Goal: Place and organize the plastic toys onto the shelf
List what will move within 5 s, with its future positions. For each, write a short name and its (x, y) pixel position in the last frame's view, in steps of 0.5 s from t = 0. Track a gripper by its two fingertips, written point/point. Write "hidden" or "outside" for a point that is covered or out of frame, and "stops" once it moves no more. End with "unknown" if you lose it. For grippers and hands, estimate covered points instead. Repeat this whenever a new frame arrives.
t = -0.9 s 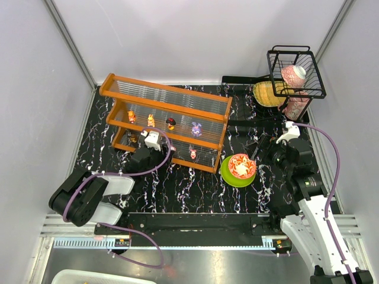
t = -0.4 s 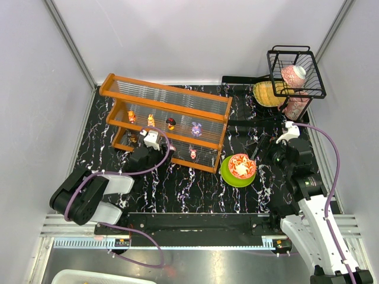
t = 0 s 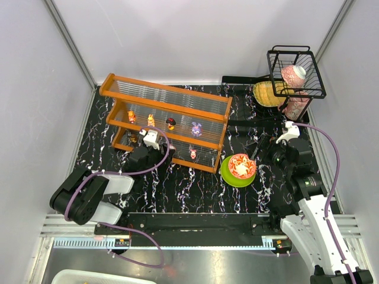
robot's left gripper: (162, 146)/(174, 149) (160, 141)/(173, 145) (149, 145)/(164, 149) (147, 159)/(158, 158) (157, 159)/(157, 159) (160, 157)/(160, 157) (161, 157)/(161, 157) (163, 154)/(163, 154) (163, 154)/(163, 154) (163, 151)/(163, 151) (162, 151)/(162, 151)

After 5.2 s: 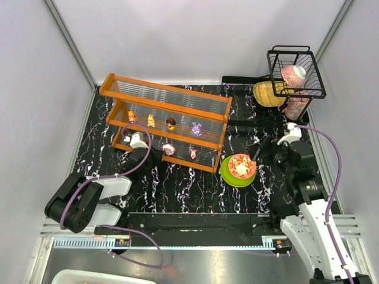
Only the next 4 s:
robot's left gripper: (162, 151)/(162, 151) (162, 151)/(162, 151) (161, 151)/(161, 151) (161, 150)/(161, 150) (161, 149)/(161, 149) (161, 149)/(161, 149) (158, 147)/(158, 147) (142, 156)/(156, 150) (129, 151)/(146, 143)

